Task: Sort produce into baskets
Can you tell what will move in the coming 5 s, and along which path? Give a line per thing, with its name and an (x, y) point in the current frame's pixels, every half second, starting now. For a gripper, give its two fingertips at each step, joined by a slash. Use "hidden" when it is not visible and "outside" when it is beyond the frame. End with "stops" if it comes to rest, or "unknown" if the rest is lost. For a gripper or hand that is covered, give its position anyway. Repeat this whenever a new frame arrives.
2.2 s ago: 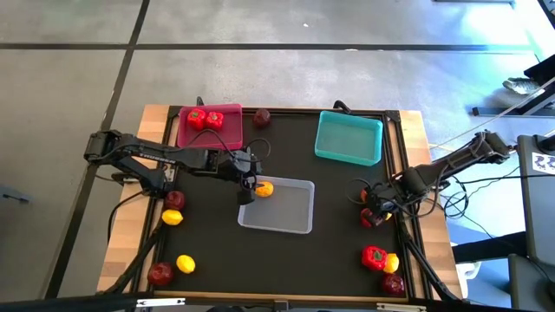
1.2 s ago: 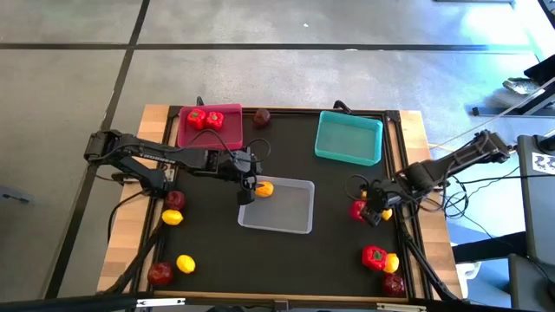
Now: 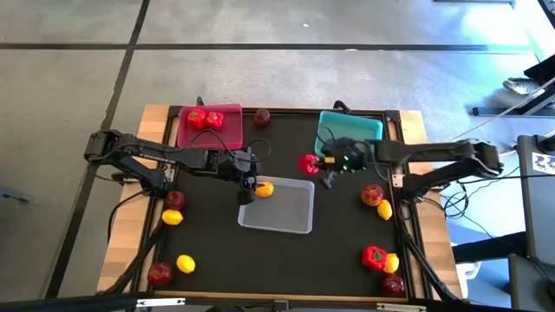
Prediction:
red bell pepper: (309, 165) (296, 151) (293, 153) stops
left gripper: (265, 185)/(267, 166) (265, 185)/(268, 166) (266, 185)/(269, 166) (266, 185)/(269, 166) (268, 183)/(270, 164) (275, 174)/(275, 154) (282, 165)/(280, 146) (287, 162)/(283, 144) (293, 158)/(286, 143) stops
right gripper: (308, 172)/(308, 157) (297, 159)/(293, 145) (295, 160)/(290, 146) (294, 161)/(288, 144) (295, 162)/(288, 143) (302, 167)/(298, 148) (308, 172)/(305, 152) stops

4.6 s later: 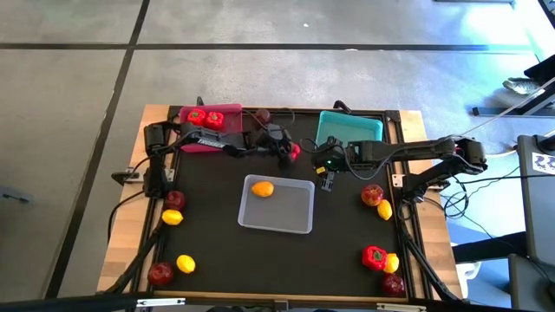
red bell pepper: (290, 151) (290, 150) (277, 138) (256, 121) (238, 106) (230, 110) (227, 114) stops
left gripper: (294, 159)/(287, 143) (293, 156)/(288, 144) (281, 144)/(276, 132) (261, 128)/(253, 115) (244, 111)/(234, 101) (236, 116)/(225, 106) (234, 119)/(222, 108) (235, 121)/(221, 110) (238, 118)/(222, 106) (249, 112)/(233, 100) (263, 113)/(248, 101)

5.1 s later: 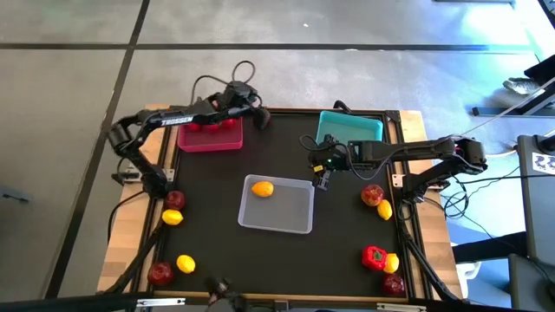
dark red apple: (262, 118) hidden hidden hidden hidden (269, 113) (277, 130) (285, 148) (289, 155) stops
left gripper: (266, 114)/(251, 101) (267, 116)/(252, 105) (269, 119)/(254, 109) (270, 122)/(256, 113) (273, 120)/(260, 110) (276, 118)/(265, 107) (281, 137)/(275, 124) (287, 155)/(285, 141) (289, 163)/(289, 148) stops
right gripper: (304, 171)/(302, 151) (304, 171)/(302, 151) (304, 171)/(302, 151) (304, 171)/(302, 151) (304, 170)/(301, 150) (303, 170)/(301, 150) (302, 167)/(302, 147) (301, 165)/(302, 144) (298, 165)/(300, 144) (294, 166)/(296, 146) (290, 167)/(292, 147)

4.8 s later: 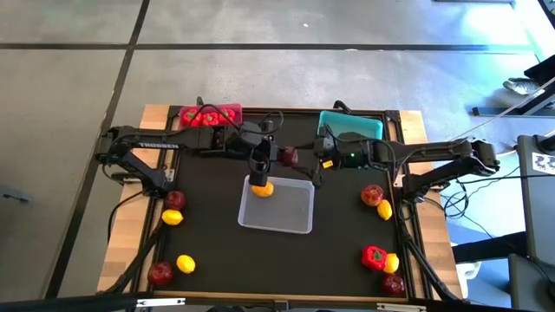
dark red apple: (288, 156) (289, 157) (291, 157) (296, 151) (315, 132) (330, 118) (339, 108) hidden hidden hidden hidden
left gripper: (288, 164)/(289, 148) (289, 165)/(290, 149) (290, 166)/(291, 149) (285, 169)/(287, 148) (271, 178)/(275, 157) (273, 183)/(277, 162) stops
right gripper: (291, 167)/(293, 146) (289, 166)/(291, 148) (287, 165)/(289, 150) (293, 159)/(295, 144) (311, 139)/(315, 125) (324, 125)/(332, 112) (332, 114)/(342, 102) (328, 113)/(339, 102) (324, 120)/(335, 110) stops

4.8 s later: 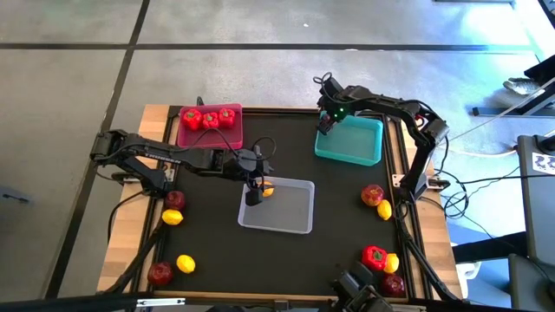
right gripper: (321, 125)/(336, 113) (321, 119)/(336, 106) (326, 122)/(340, 107) (336, 144)/(343, 125) (352, 173)/(354, 152) (362, 195)/(361, 173) (366, 202)/(364, 180) (369, 204)/(366, 183) (370, 204)/(368, 185) (370, 203)/(368, 186) (364, 196)/(363, 180)

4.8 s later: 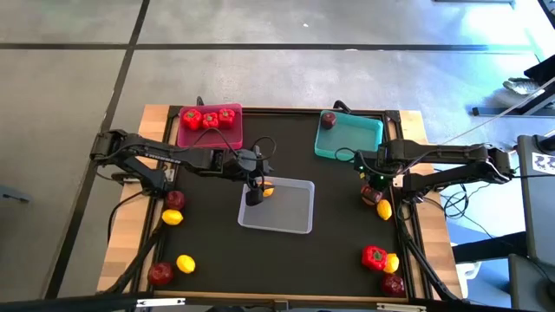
red-yellow apple: (371, 194) (358, 177) (345, 160) (345, 147) (344, 133) (343, 124) (342, 124) (343, 125) hidden hidden hidden
left gripper: (275, 186)/(277, 166) (275, 186)/(277, 166) (275, 186)/(277, 166) (275, 186)/(277, 166) (275, 186)/(277, 166) (275, 186)/(277, 166) (275, 186)/(277, 166) (275, 186)/(277, 166) (271, 187)/(274, 167) (266, 189)/(271, 168) (233, 194)/(241, 175)
right gripper: (369, 203)/(368, 186) (356, 186)/(355, 169) (343, 169)/(343, 153) (341, 154)/(345, 140) (339, 140)/(347, 127) (337, 130)/(348, 118) (335, 130)/(347, 117) (334, 130)/(348, 116) (328, 130)/(341, 114) (322, 131)/(331, 114) (309, 146)/(314, 126)

